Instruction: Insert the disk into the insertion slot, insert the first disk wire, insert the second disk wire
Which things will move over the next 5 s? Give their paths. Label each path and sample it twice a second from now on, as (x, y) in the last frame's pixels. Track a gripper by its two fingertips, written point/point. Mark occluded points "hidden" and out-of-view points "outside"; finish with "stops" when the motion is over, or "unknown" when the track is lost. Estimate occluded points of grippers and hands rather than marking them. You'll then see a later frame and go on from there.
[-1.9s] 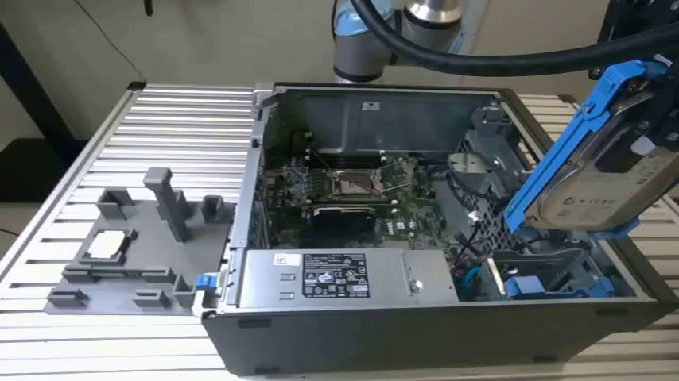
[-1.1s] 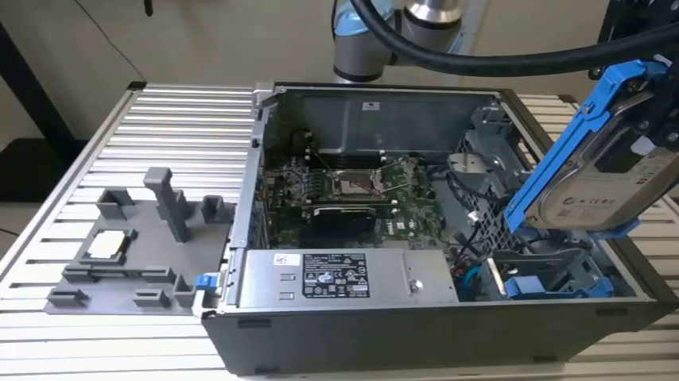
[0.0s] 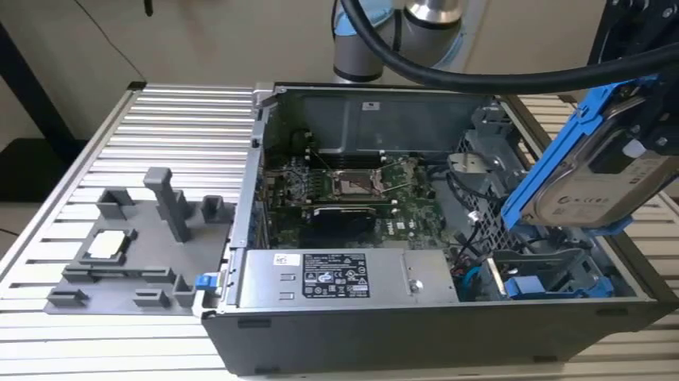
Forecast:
hard disk in blue caddy: (607, 160) (606, 165) (604, 171) (599, 177) (594, 184) (589, 190) (584, 196) (580, 202) (577, 207) (576, 211) (575, 216)
gripper: (586, 149)/(602, 169) (586, 152)/(602, 172) (584, 158)/(600, 178) (580, 164)/(596, 184) (578, 169)/(594, 188) (575, 174)/(590, 193) (569, 180)/(584, 200) (565, 187)/(579, 207) (562, 193)/(576, 213) (562, 197)/(576, 217) (563, 201)/(577, 221)

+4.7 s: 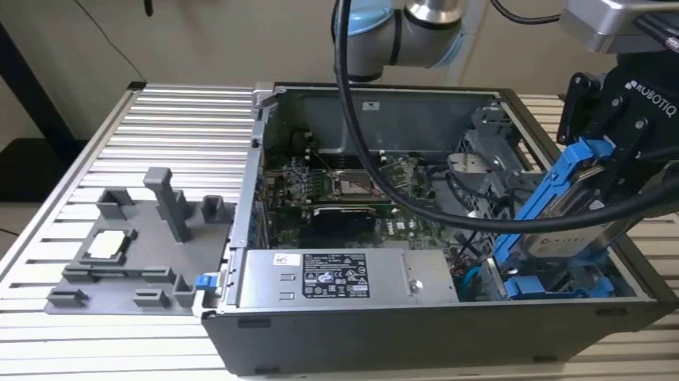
hard disk in blue caddy: (576, 213) (575, 218) (574, 223) (573, 225) (573, 226) (572, 228) (570, 232) (567, 236) (564, 239) (563, 243) (562, 248)
gripper: (563, 199)/(577, 218) (563, 203)/(577, 223) (562, 208)/(575, 227) (560, 210)/(573, 230) (558, 212)/(571, 231) (560, 213)/(572, 232) (560, 214)/(572, 233) (555, 220)/(567, 239) (553, 222)/(565, 241) stops

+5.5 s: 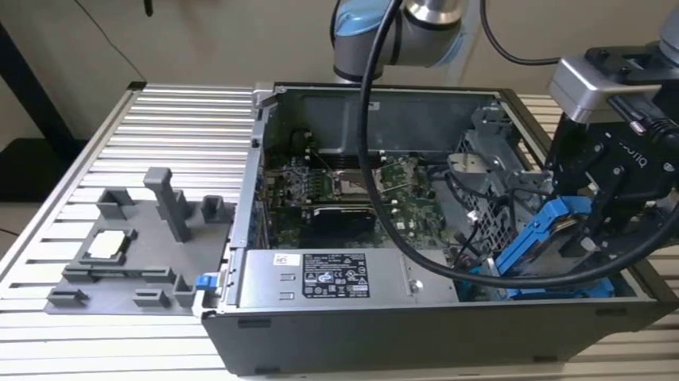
hard disk in blue caddy: (561, 252) (561, 252) (560, 251) (558, 253) (556, 256) (534, 278) (529, 283) stops
gripper: (550, 217)/(568, 247) (547, 210)/(574, 253) (550, 219)/(567, 246) (552, 223)/(564, 242) (552, 223)/(564, 243) (550, 220)/(566, 245) (559, 209)/(576, 235) (566, 204)/(583, 229) (576, 201)/(593, 226) (577, 196)/(595, 221) (571, 190)/(588, 213)

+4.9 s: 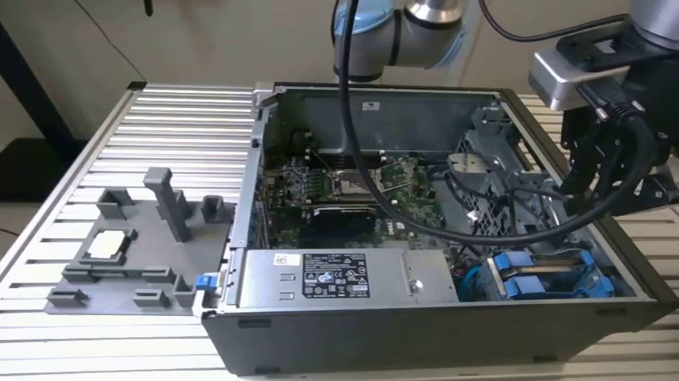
gripper: (572, 191)/(589, 214) (570, 187)/(586, 209) (571, 189)/(587, 212) (569, 194)/(586, 216) (569, 194)/(586, 216) (569, 195)/(585, 215) (574, 202)/(579, 209) (574, 202)/(579, 209) (571, 204)/(576, 211) stops

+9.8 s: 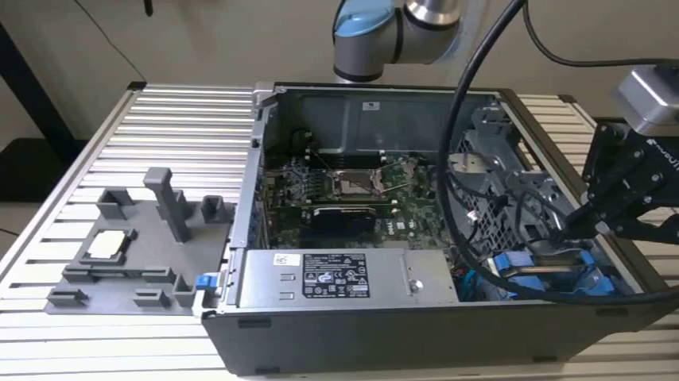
gripper: (576, 222)/(581, 230) (582, 231)/(587, 239) (579, 226)/(583, 235) (576, 232)/(580, 241) (573, 237)/(577, 245) (571, 237)/(575, 245) stops

